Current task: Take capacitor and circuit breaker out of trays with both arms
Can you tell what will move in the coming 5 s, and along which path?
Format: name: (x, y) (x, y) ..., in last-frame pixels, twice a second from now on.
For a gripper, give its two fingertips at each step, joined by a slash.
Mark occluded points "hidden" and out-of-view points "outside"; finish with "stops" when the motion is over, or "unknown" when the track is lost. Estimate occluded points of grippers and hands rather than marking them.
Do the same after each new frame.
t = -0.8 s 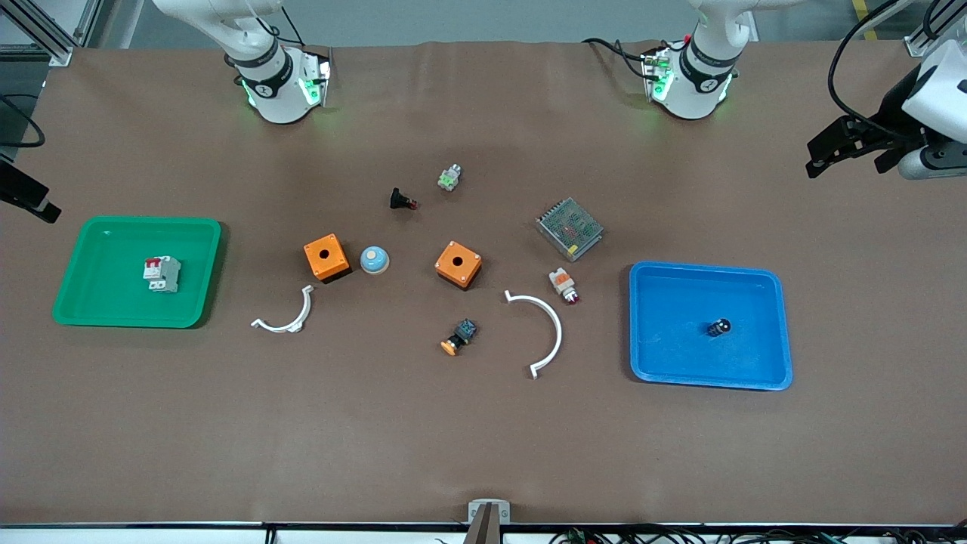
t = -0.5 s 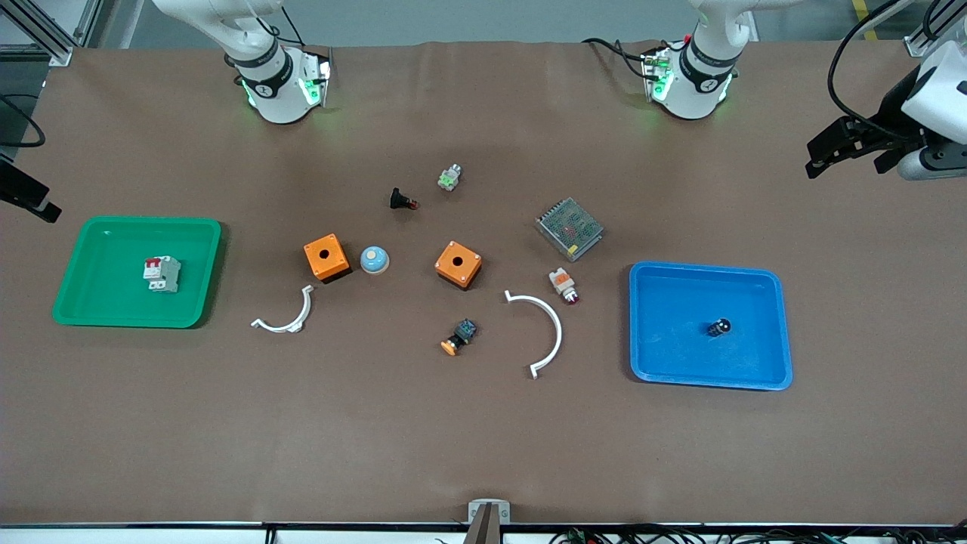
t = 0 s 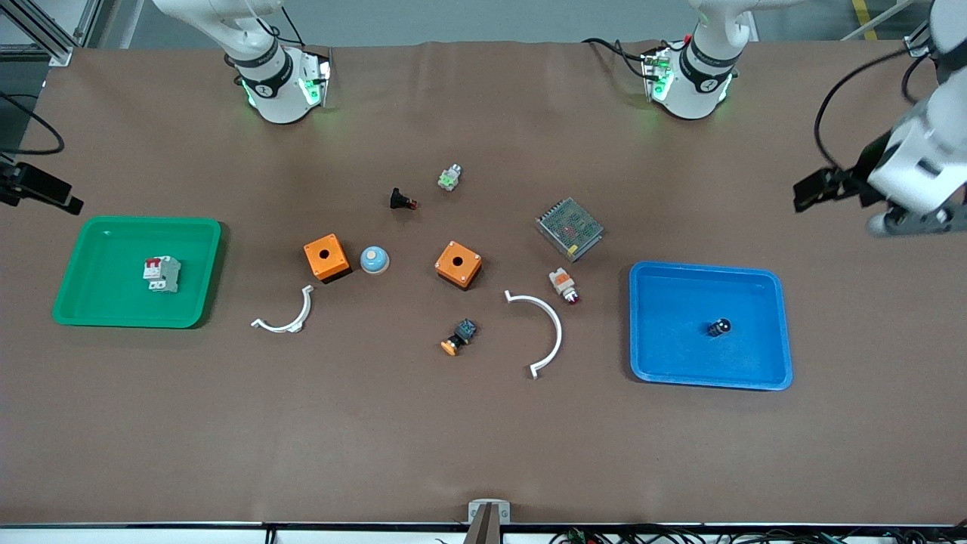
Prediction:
white circuit breaker with red switch: (162, 274) (162, 274) (162, 274) (162, 274) (161, 275) (172, 282) (226, 303) (300, 322) (310, 340) stops
small black cylindrical capacitor: (719, 326) (719, 326) (719, 326) (719, 326) (718, 326) (708, 323) (663, 307) (553, 268) (498, 242) (493, 242) (504, 240)
robot's left gripper: (799, 207)/(859, 202) (757, 287)/(805, 282) (725, 320)/(764, 315) (708, 331)/(736, 327) (706, 331)/(727, 328) (708, 332)/(722, 330) (660, 313)/(675, 310) (559, 271)/(573, 266) (501, 245)/(513, 238) (495, 245)/(509, 236) (501, 275)/(534, 252)
robot's right gripper: (21, 201)/(78, 209) (60, 247)/(109, 253) (90, 267)/(132, 267) (134, 277)/(171, 274) (151, 279)/(167, 277) (150, 284)/(166, 283) (211, 308)/(227, 311) (287, 326)/(302, 334) (293, 337)/(310, 348) (208, 327)/(245, 347) (108, 285)/(152, 297)

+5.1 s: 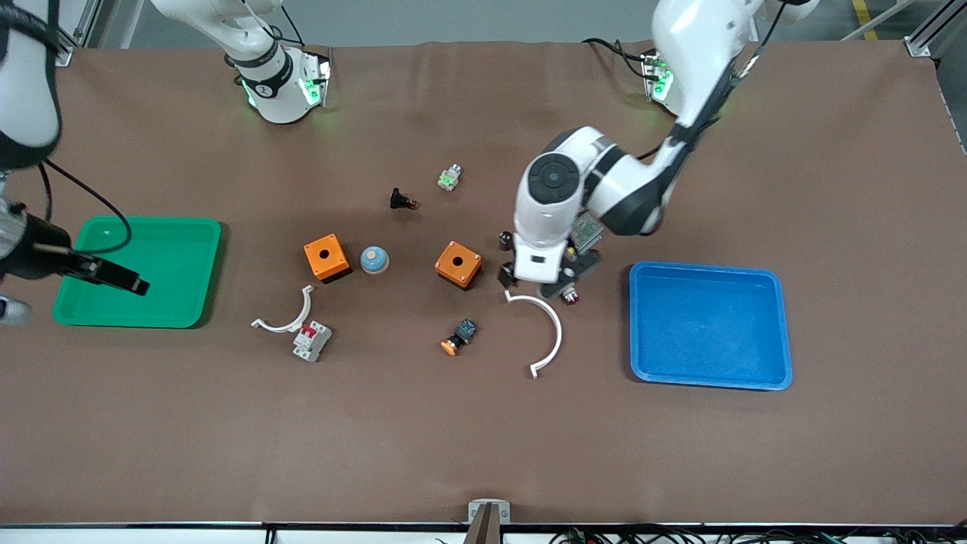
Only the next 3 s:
robot's left gripper: (514, 283)/(548, 258) (658, 320)/(703, 294) (784, 262)/(845, 246) (820, 206)/(883, 197) (814, 190)/(877, 183) (810, 184)/(874, 177) (813, 181)/(877, 173)
robot's right gripper: (100, 278)/(144, 289) (32, 246)/(84, 256) (6, 226)/(61, 236) outside/(54, 217) (3, 207)/(63, 217) stops

